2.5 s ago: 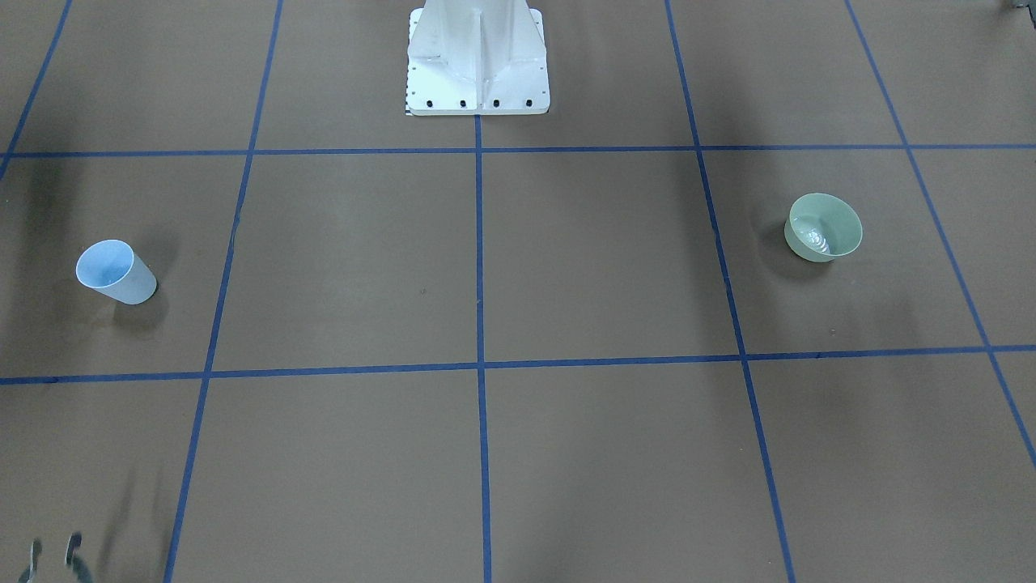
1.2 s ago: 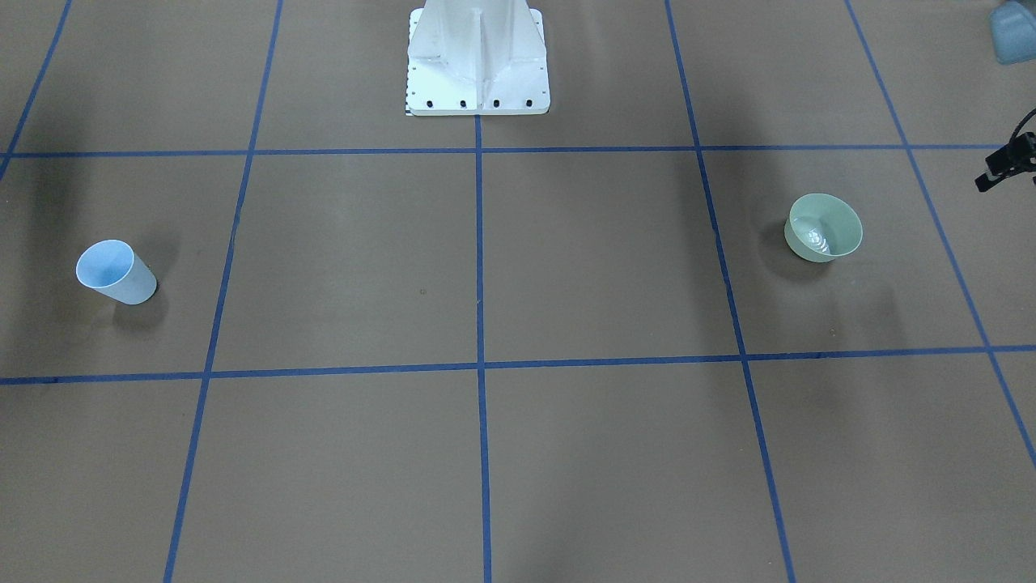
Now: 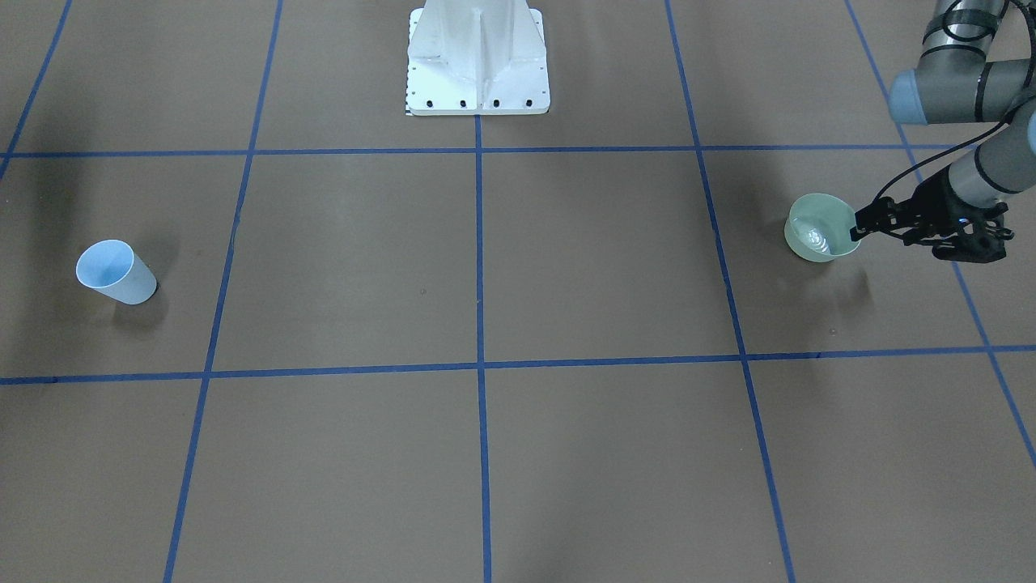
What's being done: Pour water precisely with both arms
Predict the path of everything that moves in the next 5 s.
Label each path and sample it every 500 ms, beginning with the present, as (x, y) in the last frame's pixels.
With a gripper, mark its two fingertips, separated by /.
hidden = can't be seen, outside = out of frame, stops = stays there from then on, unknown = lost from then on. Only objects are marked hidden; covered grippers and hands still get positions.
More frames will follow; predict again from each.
pale green bowl: (824, 228) (821, 234) (810, 240) (682, 242) (581, 244) (521, 247) (471, 249) stops
robot's left gripper: (902, 241)/(854, 236) (875, 244)/(834, 241) (843, 242)/(841, 242) (748, 248)/(747, 248) (576, 235)/(575, 236) (508, 237)/(507, 237) (515, 240)/(493, 244) (561, 233)/(509, 240) (614, 221)/(562, 229) (620, 223)/(569, 232) (622, 223)/(571, 232)
robot's right gripper: outside outside outside outside outside outside outside outside (45, 229)/outside (109, 221)/(54, 253) (99, 222)/(42, 255)

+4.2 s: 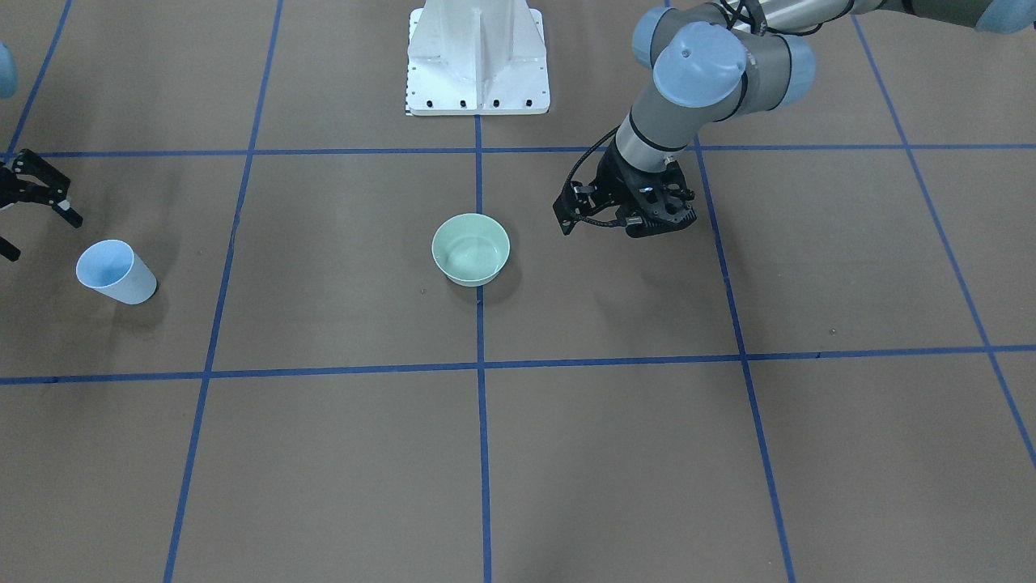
light blue cup: (117, 272) (117, 272) (117, 272) (117, 272) (117, 272) (122, 272) (139, 273) (186, 267) (289, 249) (392, 231) (415, 227)
robot's left gripper: (617, 221)/(566, 229) (621, 223)/(570, 232) (623, 223)/(572, 232) (623, 223)/(572, 232) (623, 223)/(572, 232) (625, 223)/(574, 233) (627, 222)/(577, 231) (673, 231)/(621, 240) (750, 247)/(697, 252) (771, 261)/(719, 265) (777, 265)/(724, 270)
robot's right gripper: (76, 226)/(17, 256) (107, 219)/(50, 251) (106, 223)/(50, 257) (124, 232)/(70, 267) (143, 252)/(89, 287) (151, 260)/(98, 294) (153, 265)/(111, 292) (204, 271)/(159, 298) (305, 265)/(260, 288) (417, 234)/(376, 249) (444, 226)/(410, 237)

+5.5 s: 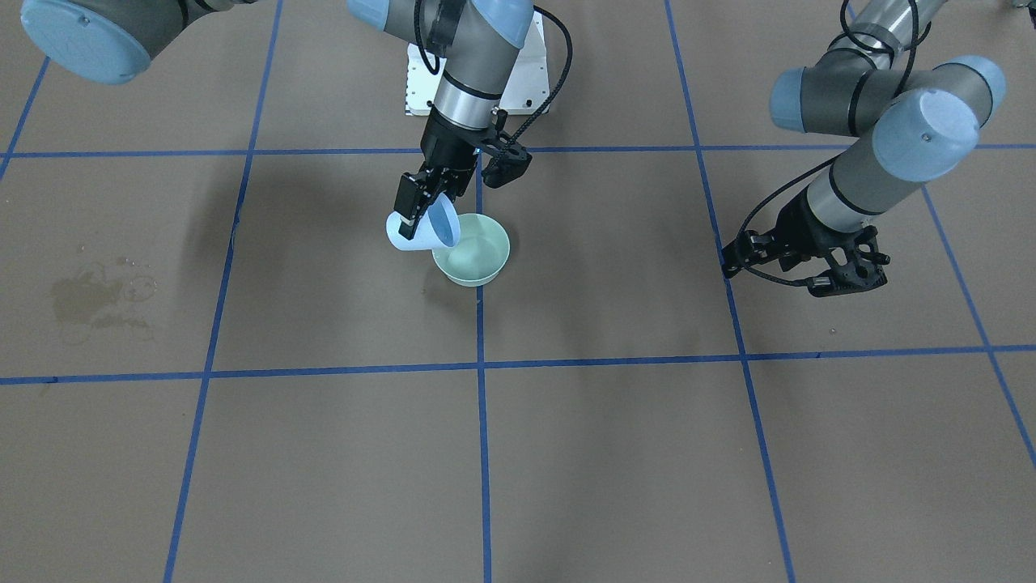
light blue cup: (424, 225) (426, 220) (427, 216) (429, 211) (428, 211) (427, 211) (411, 215) (328, 240) (245, 265) (168, 274) (91, 282)
robot's right gripper: (433, 222)/(407, 235) (425, 216)/(405, 230) (428, 216)/(415, 230) (430, 207)/(423, 221) (429, 208)/(425, 222) (423, 204)/(421, 217) (428, 211)/(414, 219) (390, 239)/(353, 251) (273, 263)/(221, 278) (124, 278)/(68, 288) (69, 301)/(17, 306)

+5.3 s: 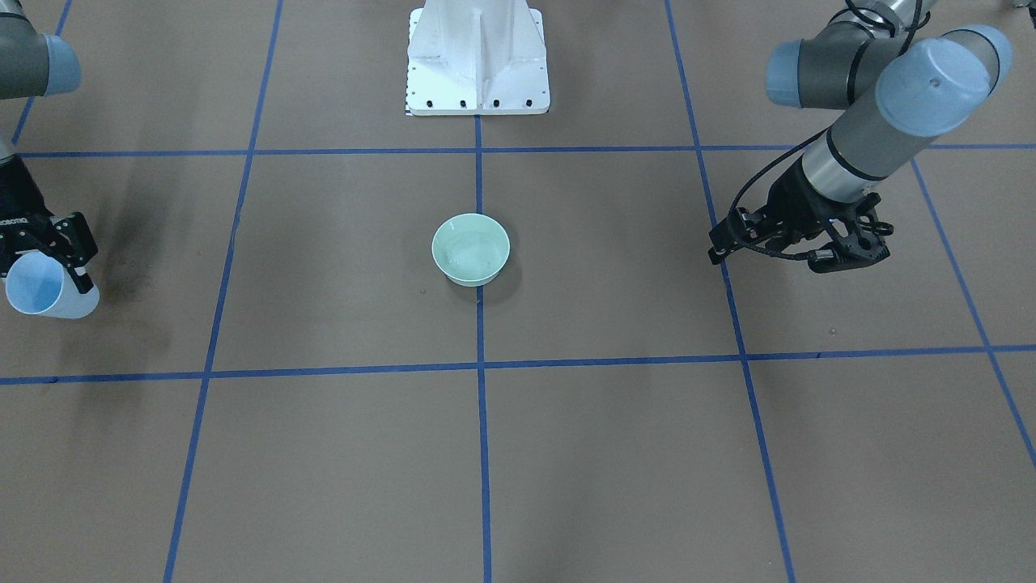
light blue cup: (50, 287) (68, 266) stops
robot's left gripper: (766, 252)/(713, 258) (766, 252)/(713, 258) (765, 252)/(713, 258) (765, 252)/(713, 258) (766, 252)/(713, 258) (765, 251)/(713, 257) (686, 243)/(633, 248) (581, 228)/(527, 234) (543, 226)/(490, 231) (535, 236)/(484, 241) (508, 242)/(502, 242)
robot's right gripper: (84, 291)/(34, 298) (108, 263)/(61, 272) (100, 265)/(52, 272) (100, 264)/(41, 273) (101, 260)/(39, 270) (87, 252)/(23, 265) (59, 256)/outside outside outside stops

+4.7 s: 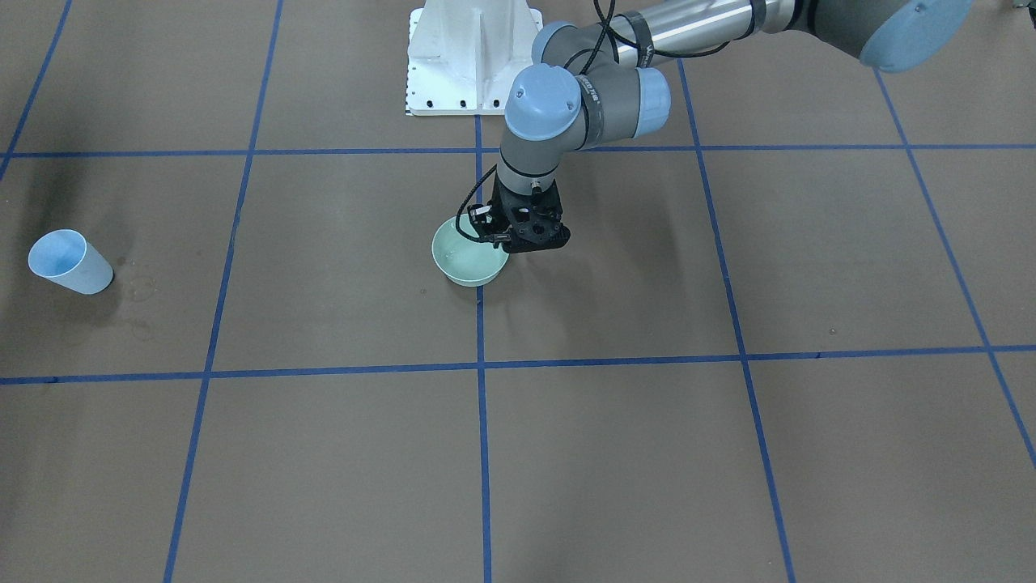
pale green bowl: (471, 249) (472, 248) (598, 237) (726, 237) (838, 240) (850, 245) (854, 249) stops
robot's left gripper: (524, 239)/(491, 243) (507, 241)/(506, 242) (623, 238)/(621, 238) (793, 225)/(791, 225) (871, 237)/(870, 237) (882, 240)/(881, 240) (899, 235)/(867, 237) (967, 212)/(912, 208) outside/(998, 199) outside/(1008, 197) outside/(1008, 200)

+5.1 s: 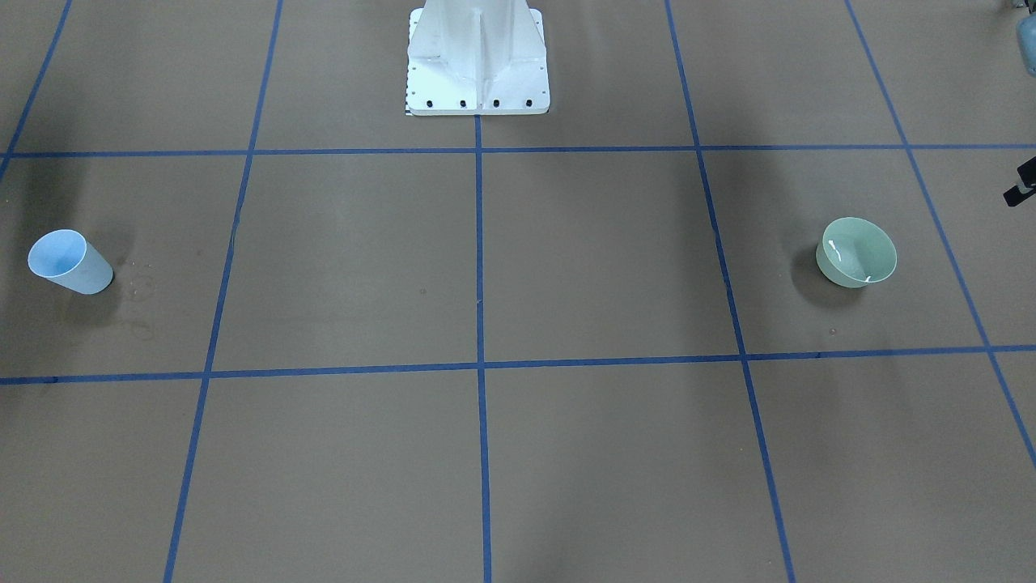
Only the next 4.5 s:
robot's left gripper: outside/(1008, 201) outside/(1015, 210) outside/(1020, 208) outside/(1034, 215) outside/(1033, 208) outside outside outside outside outside

